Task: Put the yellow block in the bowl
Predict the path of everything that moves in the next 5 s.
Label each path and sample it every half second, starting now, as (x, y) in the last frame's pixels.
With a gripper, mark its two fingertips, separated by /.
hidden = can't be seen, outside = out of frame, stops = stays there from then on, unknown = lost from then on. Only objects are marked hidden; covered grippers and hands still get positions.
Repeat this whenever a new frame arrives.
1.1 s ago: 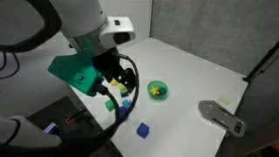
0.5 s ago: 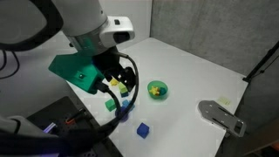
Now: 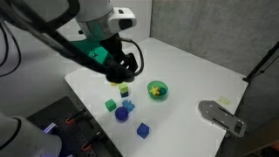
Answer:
yellow-green block: (123, 88) (123, 88) (123, 88) (123, 88) (123, 88) (123, 88) (123, 88) (123, 88) (123, 88) (125, 88) (133, 82)
gripper: (130, 78)/(112, 71) (133, 70)/(117, 63) (130, 75)/(117, 67) (126, 80)/(117, 71) (125, 80)/(117, 72) (126, 81)/(118, 73) (126, 81)/(118, 73) (125, 86)/(119, 78) (125, 89)/(119, 82) (123, 89)/(120, 85) (132, 83)/(128, 79)

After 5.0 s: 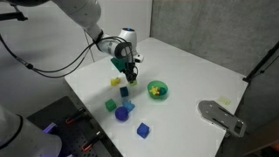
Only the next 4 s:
yellow-green block: (133, 82) (146, 77) (151, 79) (156, 81) (159, 83) stops
gripper: (132, 83)/(128, 79) (145, 78)/(142, 74) (156, 77)/(152, 73) (160, 79)/(153, 73) (153, 77)/(146, 70) (144, 77)/(136, 69) (131, 78)/(123, 70) (116, 73)/(107, 66) (110, 64)/(100, 57)

